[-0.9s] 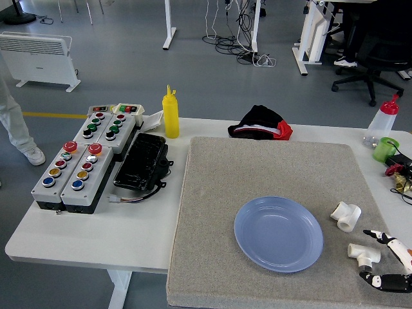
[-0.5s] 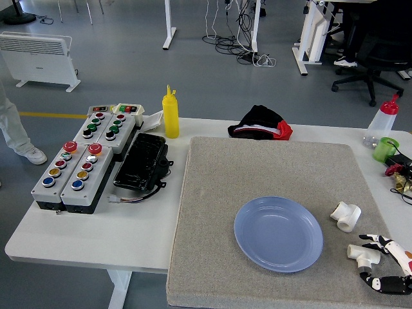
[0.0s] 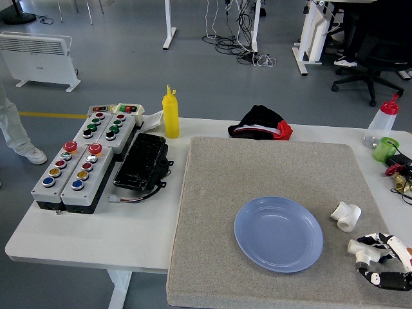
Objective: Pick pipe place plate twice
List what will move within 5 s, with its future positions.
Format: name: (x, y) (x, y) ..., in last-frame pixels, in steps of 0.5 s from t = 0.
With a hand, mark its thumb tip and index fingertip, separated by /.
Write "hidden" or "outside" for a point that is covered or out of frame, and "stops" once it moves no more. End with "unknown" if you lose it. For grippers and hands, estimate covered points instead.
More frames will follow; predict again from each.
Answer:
white T-shaped pipe fitting with metal valve: (364, 254) (319, 214) (292, 229) (289, 234) stops
white plastic pipe fitting: (346, 216) (346, 216) (346, 216) (346, 216) (346, 216) (346, 216) (346, 216) (344, 216) (327, 198) (273, 205) (265, 218)
black and white robot hand: (359, 269)/(359, 239) (314, 233)/(316, 201) (289, 246)/(287, 216) (293, 244)/(292, 203) (333, 224)/(336, 183) (341, 223)/(346, 185) (339, 225)/(346, 190) (339, 224)/(341, 198) (323, 207)/(323, 179) (270, 216)/(265, 184) (262, 225)/(257, 186)

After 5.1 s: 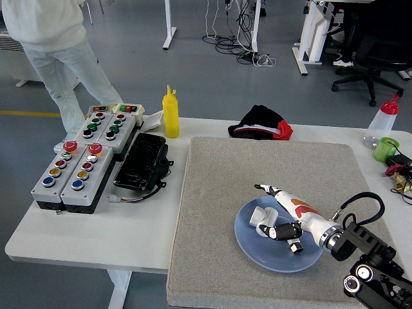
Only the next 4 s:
black and white robot hand: (260, 227)/(255, 186) (268, 202)/(273, 154) (354, 141)/(378, 107) outside outside outside outside outside outside

